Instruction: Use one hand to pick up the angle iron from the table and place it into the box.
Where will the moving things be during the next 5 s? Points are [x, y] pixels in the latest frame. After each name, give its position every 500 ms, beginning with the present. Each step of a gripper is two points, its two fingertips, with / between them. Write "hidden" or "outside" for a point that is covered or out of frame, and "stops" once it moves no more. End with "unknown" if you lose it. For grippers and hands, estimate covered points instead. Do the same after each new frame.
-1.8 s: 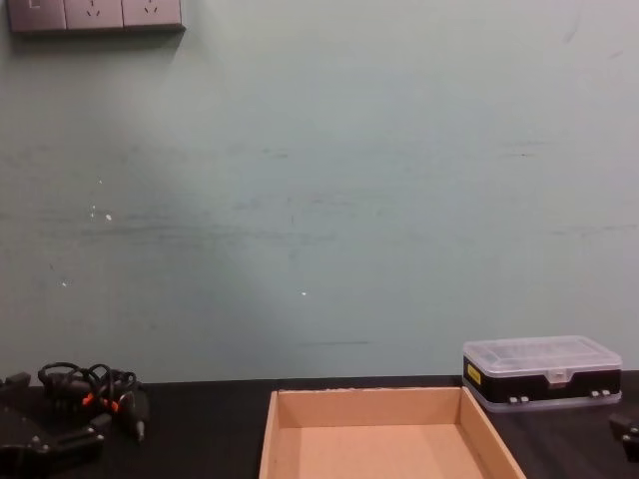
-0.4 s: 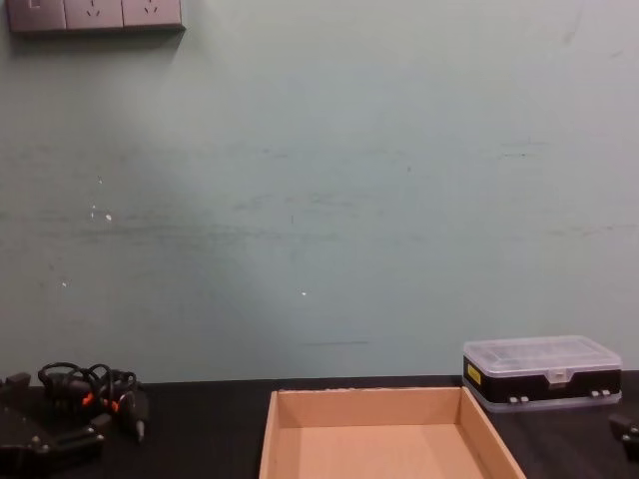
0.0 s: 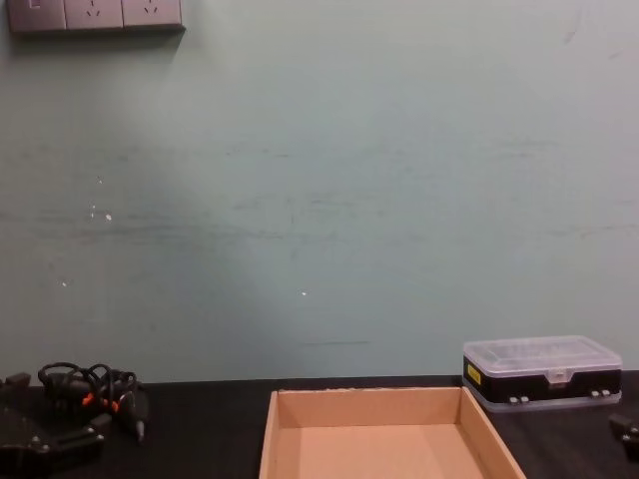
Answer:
robot's right gripper: [619, 426]/outside [621, 424]/outside outside outside outside outside outside outside outside outside outside

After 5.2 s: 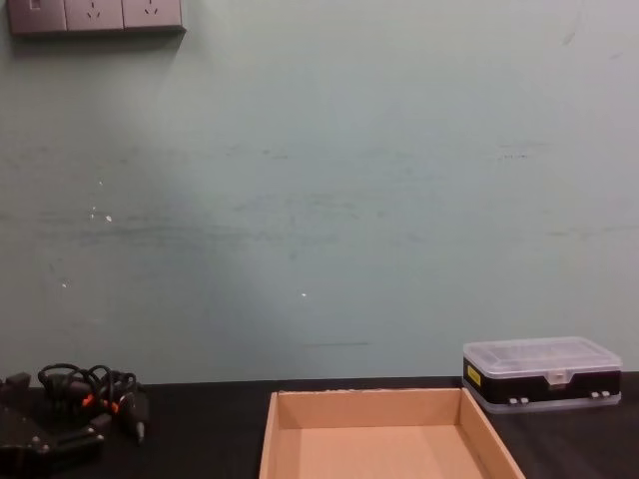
silver angle iron: hidden hidden hidden hidden [451, 418] [458, 409] [452, 439] [450, 452] [453, 460] [456, 469] [456, 471]
robot's right gripper: outside outside outside outside [439, 421]/[467, 393] [443, 407]/[470, 384] [439, 445]/[464, 423] [432, 456]/[457, 433] [422, 466]/[458, 432] [426, 437]/[479, 391] [458, 380]/[521, 339]

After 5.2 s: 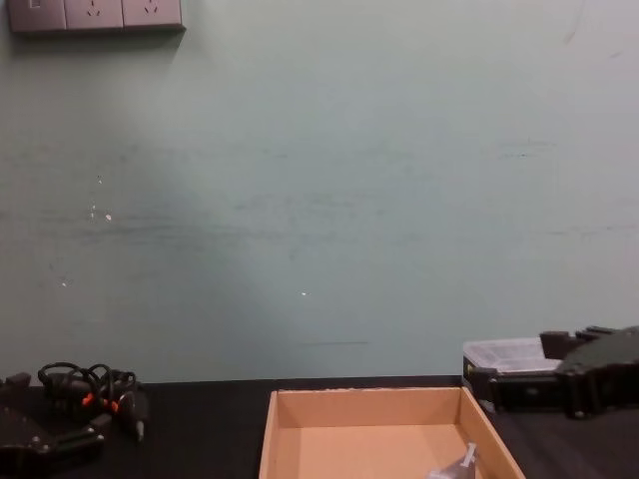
silver angle iron: hidden hidden hidden hidden hidden hidden hidden hidden hidden [542, 476] [454, 415]
robot's right gripper: [477, 384]/[544, 345] [536, 424]/[608, 390] outside outside outside outside outside outside outside [557, 476]/[564, 472] [464, 372]/[470, 368]

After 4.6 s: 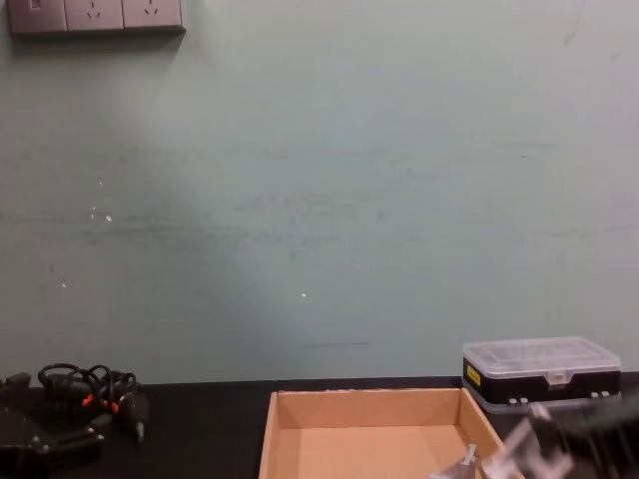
silver angle iron: [527, 461] [435, 403] [390, 420] [385, 440] [382, 459] [389, 462] stops
robot's right gripper: [547, 443]/[554, 439] [446, 373]/[452, 368] [397, 392]/[402, 387] [386, 419]/[391, 414] [386, 432]/[390, 427] [386, 419]/[411, 393] [388, 406]/[440, 356] [420, 388]/[483, 332] [415, 470]/[474, 405] outside/[429, 477] outside

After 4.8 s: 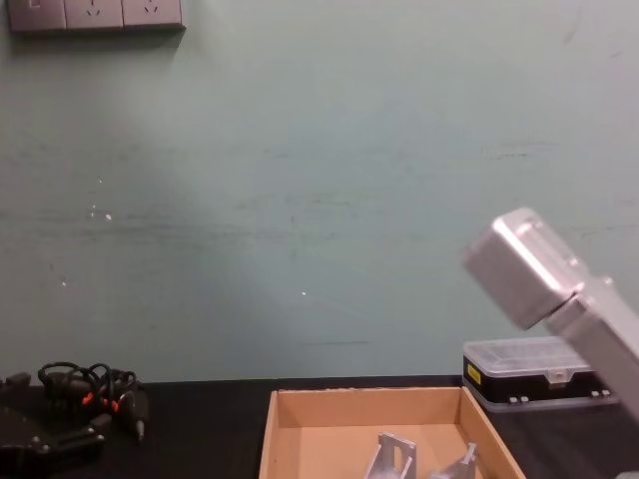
silver angle iron: hidden hidden hidden hidden hidden hidden hidden [401, 387] [430, 378] [448, 382] [438, 402]
robot's right gripper: outside outside outside outside outside outside outside [360, 417]/[394, 392] [416, 360]/[448, 342] [429, 379]/[458, 365] [417, 400]/[443, 385]

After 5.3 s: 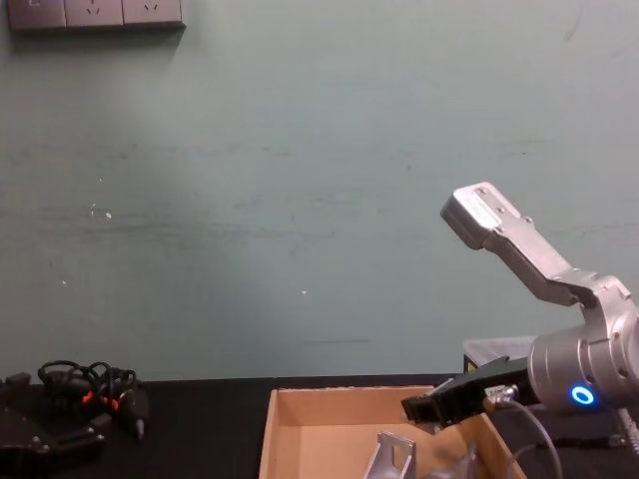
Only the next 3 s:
silver angle iron: [432, 408] [439, 437] [442, 448] stops
robot's right gripper: [410, 408]/[436, 393] [405, 430]/[443, 406] [409, 413]/[466, 379] [423, 363]/[484, 326] [486, 337]/[556, 295] [534, 342]/[607, 300] [530, 342]/[603, 299]

